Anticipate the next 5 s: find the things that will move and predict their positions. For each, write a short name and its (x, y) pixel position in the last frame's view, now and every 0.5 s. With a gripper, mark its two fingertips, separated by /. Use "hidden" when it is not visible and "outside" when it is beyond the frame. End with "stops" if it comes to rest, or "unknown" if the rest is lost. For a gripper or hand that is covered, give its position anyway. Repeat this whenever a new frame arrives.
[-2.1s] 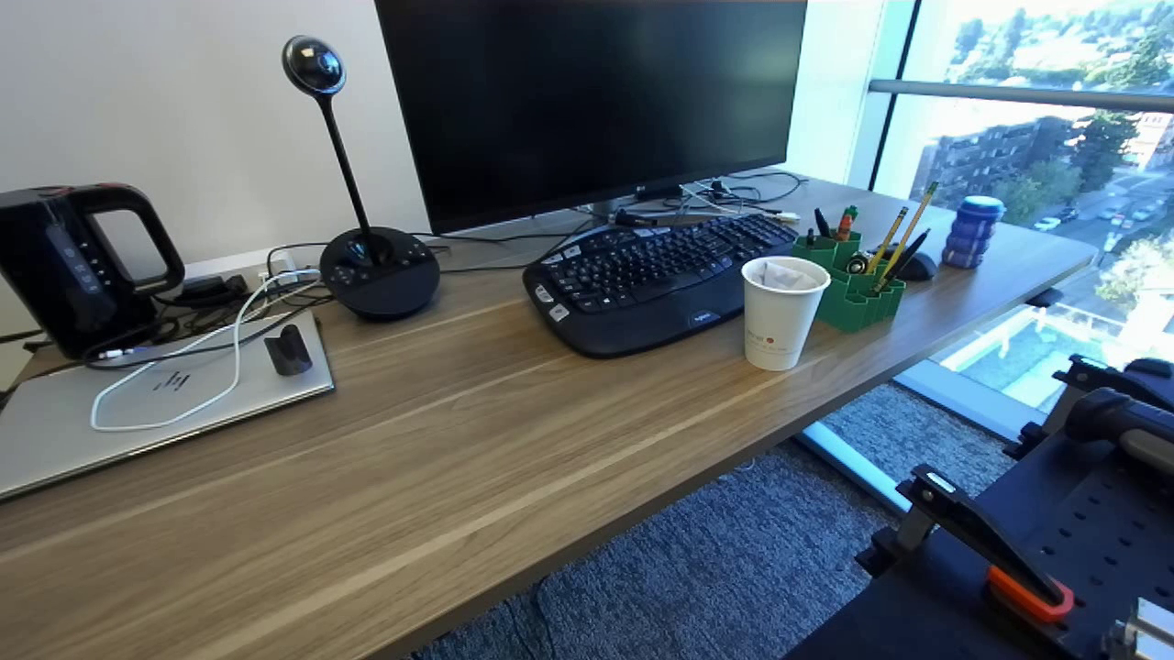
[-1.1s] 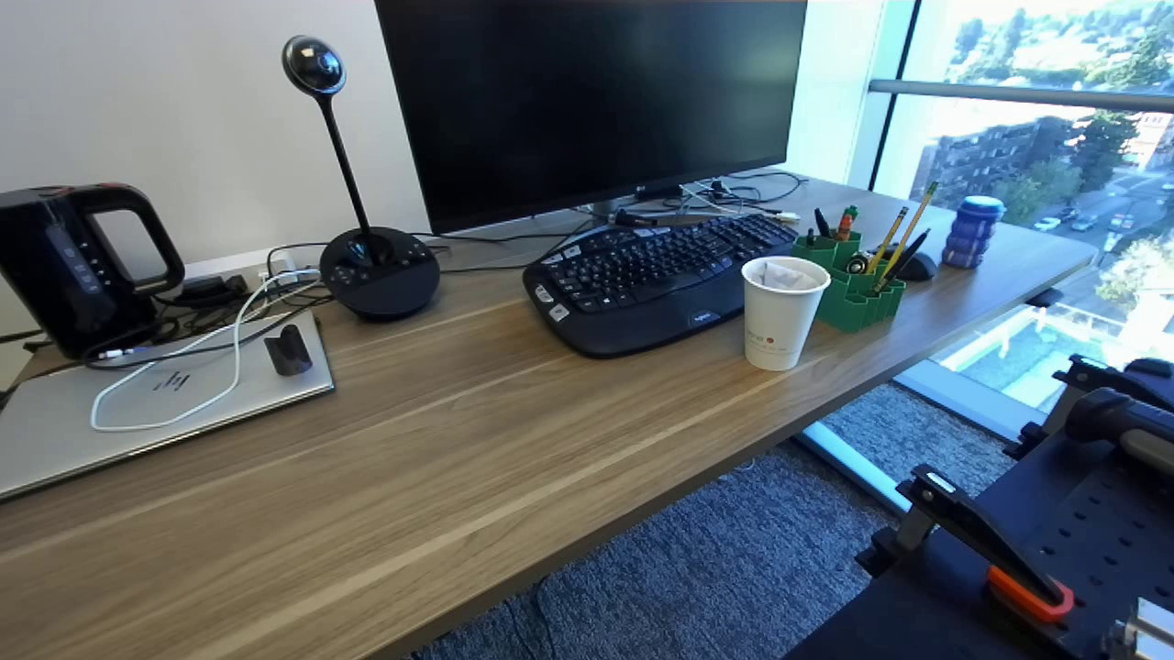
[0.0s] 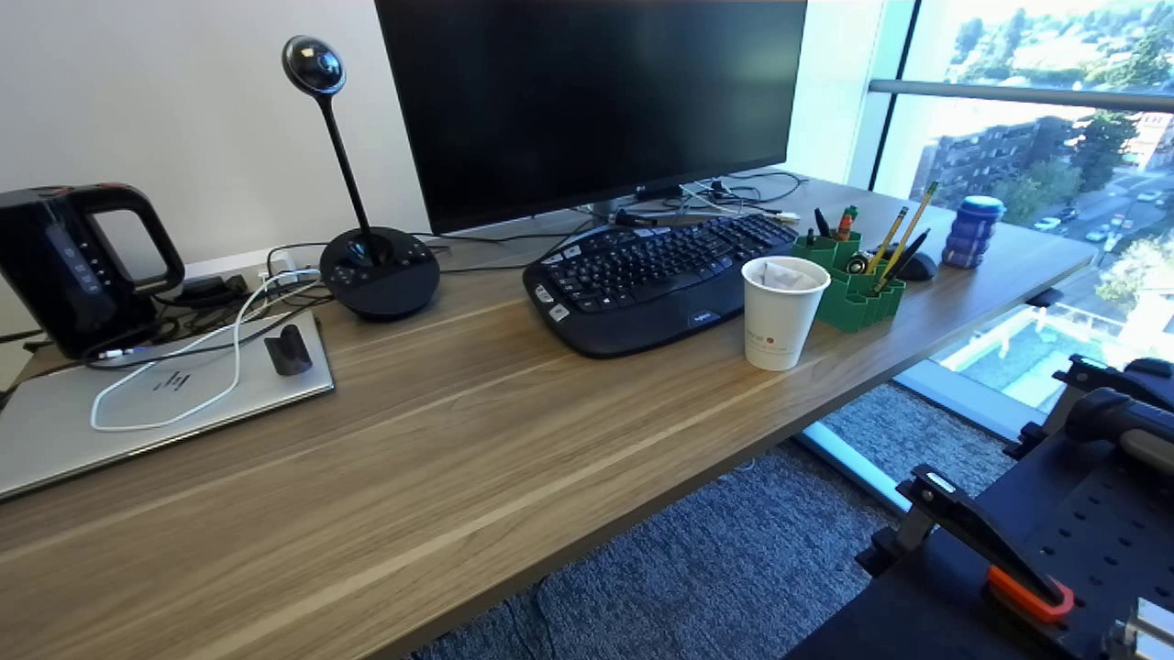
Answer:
gripper: outside outside outside/(1091, 120) (1089, 96)/(1012, 96) (1038, 99)/(974, 86) (1037, 104)/(976, 90) (1037, 105)/(977, 91) (1031, 116)/(970, 105) (1008, 121)/(948, 111) (995, 122)/(932, 114) (1037, 104)/(966, 99)

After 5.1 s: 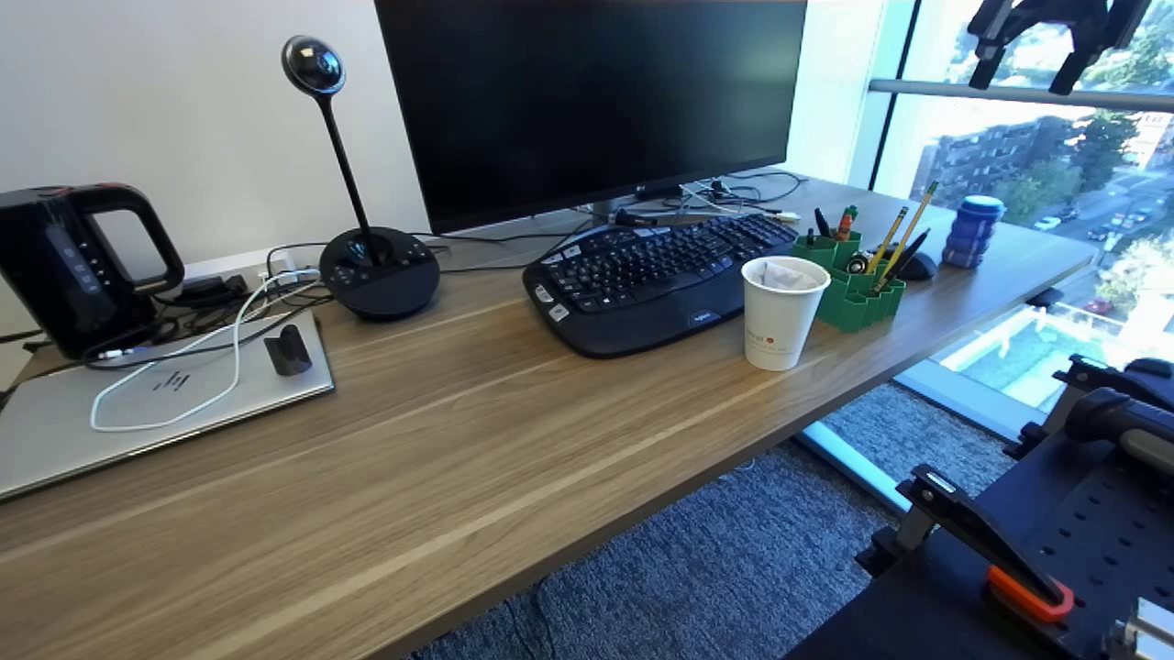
gripper: (1055, 95)/(981, 91) (1078, 66)/(999, 59) (1080, 69)/(1000, 62) (1052, 96)/(973, 92) (1022, 130)/(945, 130) (1053, 83)/(976, 81) (1134, 30)/(1061, 24) (1107, 55)/(1033, 50) (1033, 125)/(961, 125) (1024, 124)/(952, 124) (1056, 66)/(982, 64)

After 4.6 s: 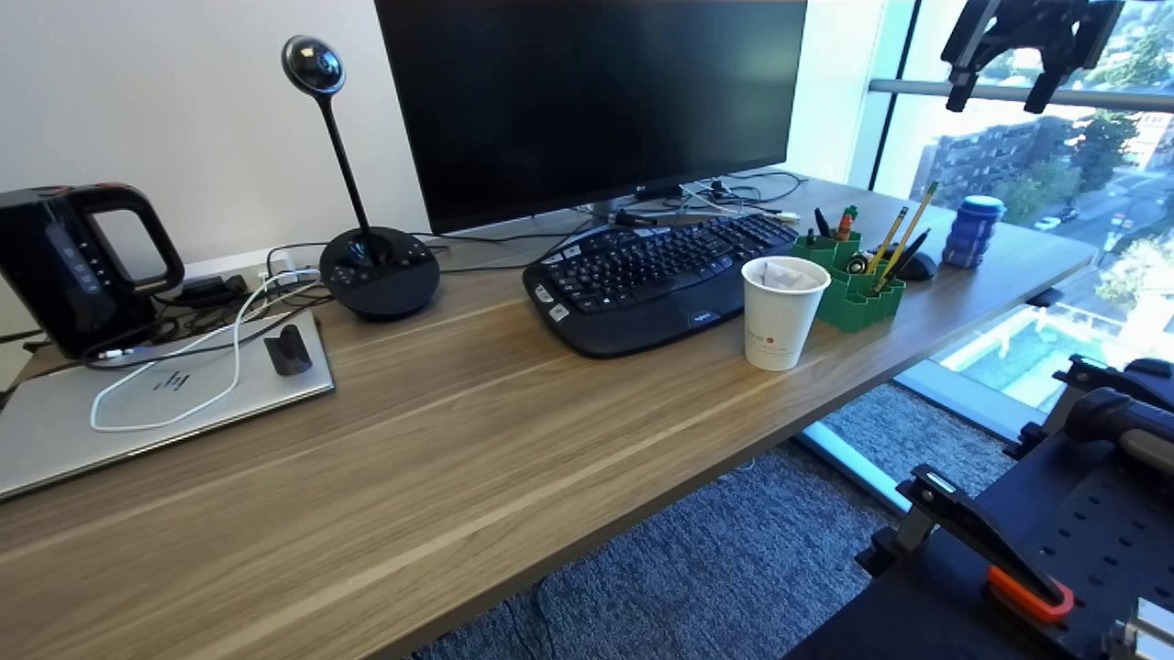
gripper: (1029, 113)/(956, 113) (1063, 59)/(988, 56) (1071, 52)/(996, 49) (1069, 59)/(994, 56) (1065, 85)/(990, 84) (1064, 107)/(989, 107) (1062, 121)/(987, 121) (1053, 141)/(980, 142) (1040, 155)/(968, 159) (1027, 166)/(956, 170) (1008, 176)/(939, 180)

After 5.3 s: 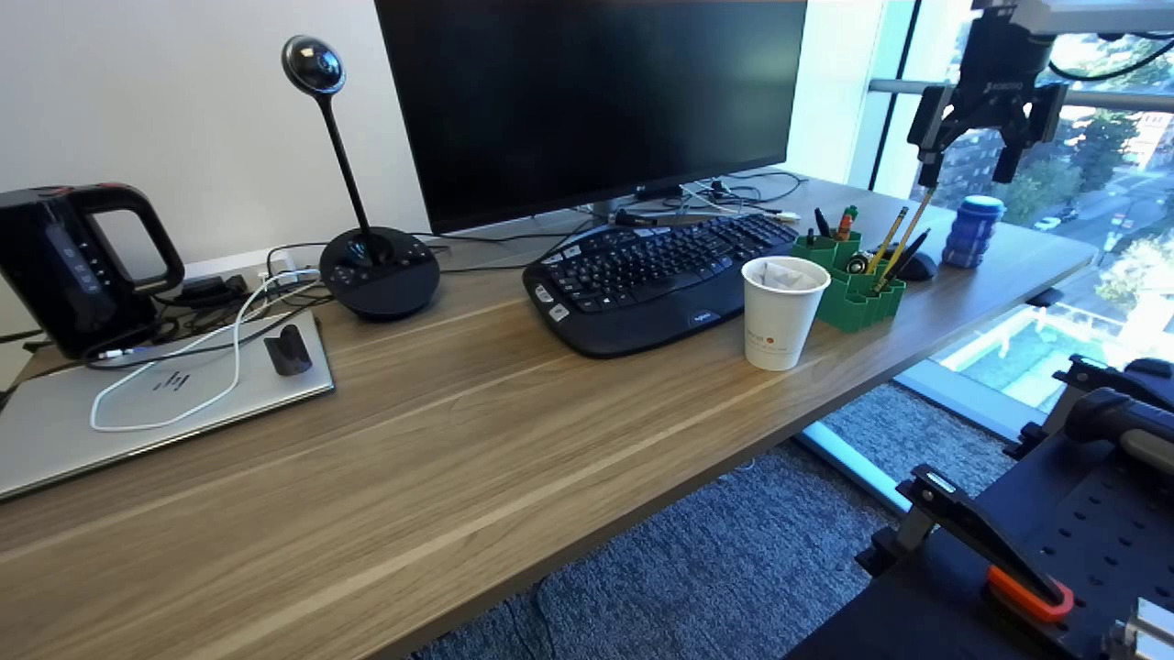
long yellow pencil: (897, 251) (897, 251) (897, 251) (908, 253) (933, 249) (932, 249) (927, 241) (923, 226) (928, 192) (938, 150) (943, 125)
green desk organizer with pens: (848, 286) (848, 286) (848, 286) (857, 287) (903, 299) stops
gripper: (998, 183)/(929, 187) (984, 188)/(917, 193) (977, 194)/(914, 198) (956, 204)/(930, 206) (943, 198)/(936, 198) (942, 197)/(935, 198) (938, 190)/(931, 191) (934, 169)/(928, 169) (932, 145)/(925, 145) (961, 82)/(953, 81) (977, 60)/(971, 58)

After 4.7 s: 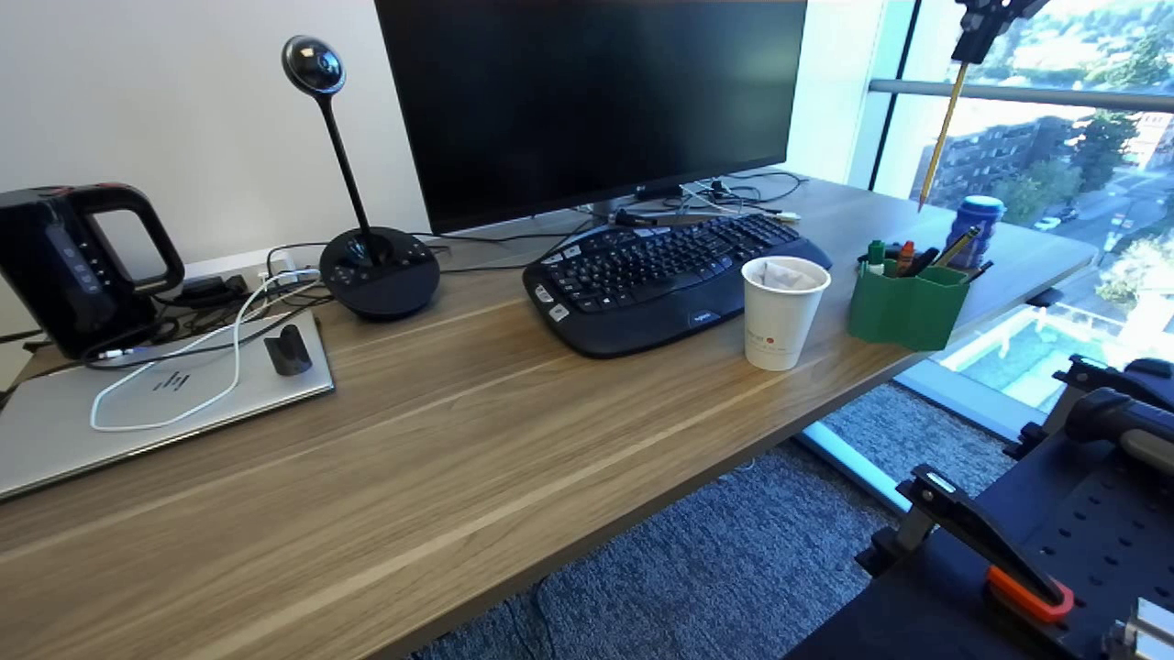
long yellow pencil: (943, 130) (944, 121) (945, 114) (937, 100) (905, 72) (880, 65) (877, 83) (875, 101) (874, 99) (873, 92) (865, 81)
gripper: (970, 65)/(963, 64) (978, 51)/(972, 49) (980, 34)/(975, 31) (977, 27)/(972, 23) outside outside (911, 15)/(906, 12) (912, 23)/(907, 20) (921, 16)/(916, 12) (917, 7)/(911, 3) (910, 4)/outside

